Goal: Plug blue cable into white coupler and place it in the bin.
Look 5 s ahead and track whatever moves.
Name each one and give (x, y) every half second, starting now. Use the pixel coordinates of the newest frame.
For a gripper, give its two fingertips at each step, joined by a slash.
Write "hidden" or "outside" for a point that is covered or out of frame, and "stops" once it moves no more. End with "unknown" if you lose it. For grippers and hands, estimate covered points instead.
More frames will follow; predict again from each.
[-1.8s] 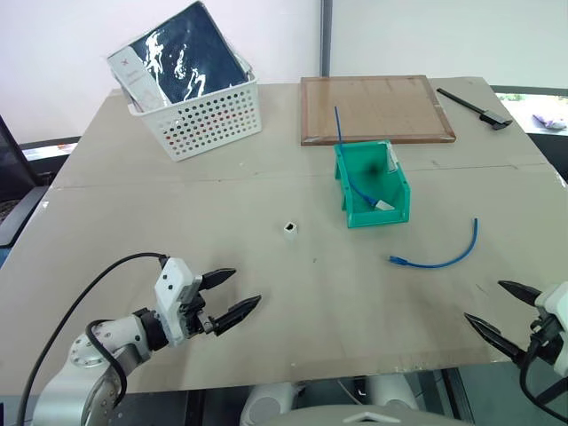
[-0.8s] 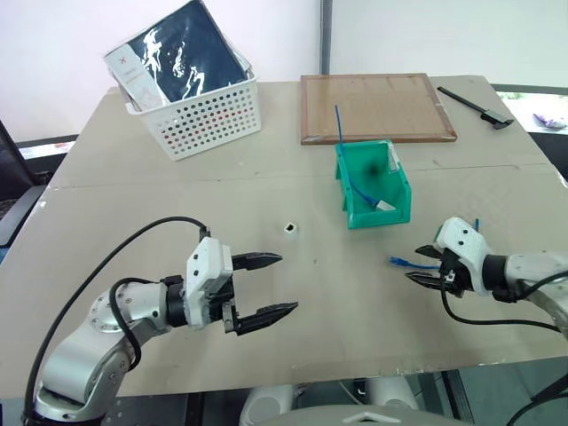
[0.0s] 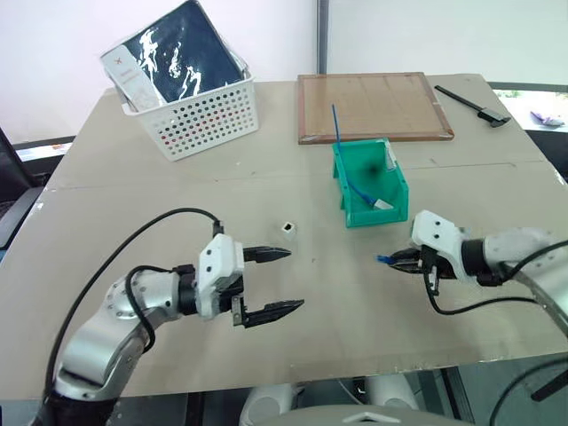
blue ethernet cable: (430, 259) (397, 261) (385, 260) (383, 257) (381, 256) (379, 245) (386, 240) (397, 242) (400, 234) (409, 217) (424, 197)
left gripper: (292, 253)/(304, 301) (300, 247)/(310, 293) (305, 247)/(312, 292) (313, 245)/(320, 286) (322, 248)/(327, 272) (327, 256)/(330, 265) (334, 262)/(338, 269) (341, 261)/(345, 270) (343, 255)/(347, 264) (317, 238)/(328, 251) (274, 213)/(297, 234)
right gripper: (390, 257)/(388, 265) (358, 262)/(357, 270) (359, 250)/(353, 280) (410, 259)/(391, 303) (443, 272)/(415, 317) (446, 272)/(416, 318) (422, 272)/(391, 297) (374, 258)/(361, 266) (353, 247)/(351, 252) (358, 238)/(356, 243) (366, 225)/(362, 231)

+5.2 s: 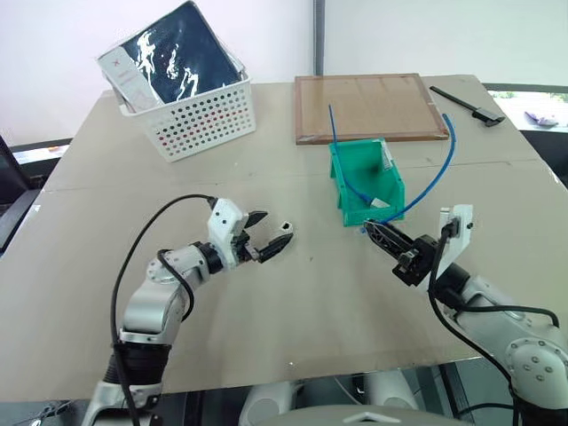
blue ethernet cable: (430, 187) (430, 185) (421, 132) (366, 100) (348, 137) (336, 168) (330, 178) (332, 175) (320, 179) (319, 186) (311, 206)
white coupler: (287, 230) (287, 230) (301, 228) (316, 222) (334, 249) (339, 254) (337, 254) stops
left gripper: (268, 213)/(294, 234) (279, 226)/(295, 235) (298, 226)/(307, 235) (315, 218)/(321, 232) (333, 246)/(337, 257) (336, 252)/(341, 264) stops
right gripper: (367, 221)/(364, 225) (368, 220)/(365, 225) (359, 190)/(355, 195) (330, 187)/(328, 195) (330, 214)/(329, 222) (333, 235)/(331, 243) (333, 241)/(332, 248) (335, 238)/(335, 246) (333, 240)/(333, 248) (334, 241)/(334, 249) (335, 248)/(335, 256)

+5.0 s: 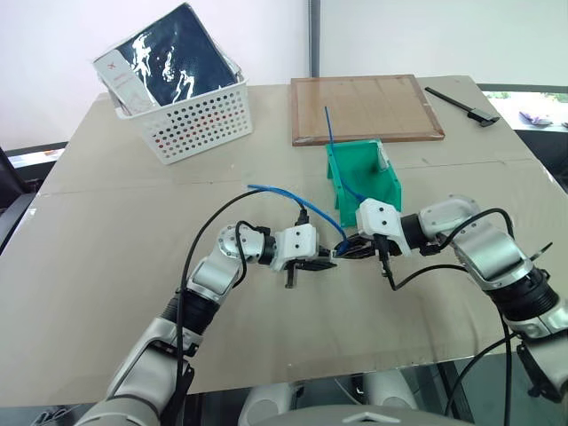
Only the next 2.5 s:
blue ethernet cable: (311, 206) (304, 205) (286, 184) (309, 95) (341, 113) (347, 144)
white coupler: (335, 257) (335, 257) (327, 243) (358, 173) (375, 182) (375, 198)
left gripper: (333, 254)/(337, 265) (333, 254)/(337, 265) (325, 241)/(331, 251) (358, 175)/(366, 180) (348, 168)/(361, 176) (306, 167)/(331, 181)
right gripper: (335, 248)/(335, 256) (332, 248)/(332, 256) (366, 185)/(347, 230) (444, 215)/(404, 247) (472, 224)/(426, 251) (465, 218)/(422, 247)

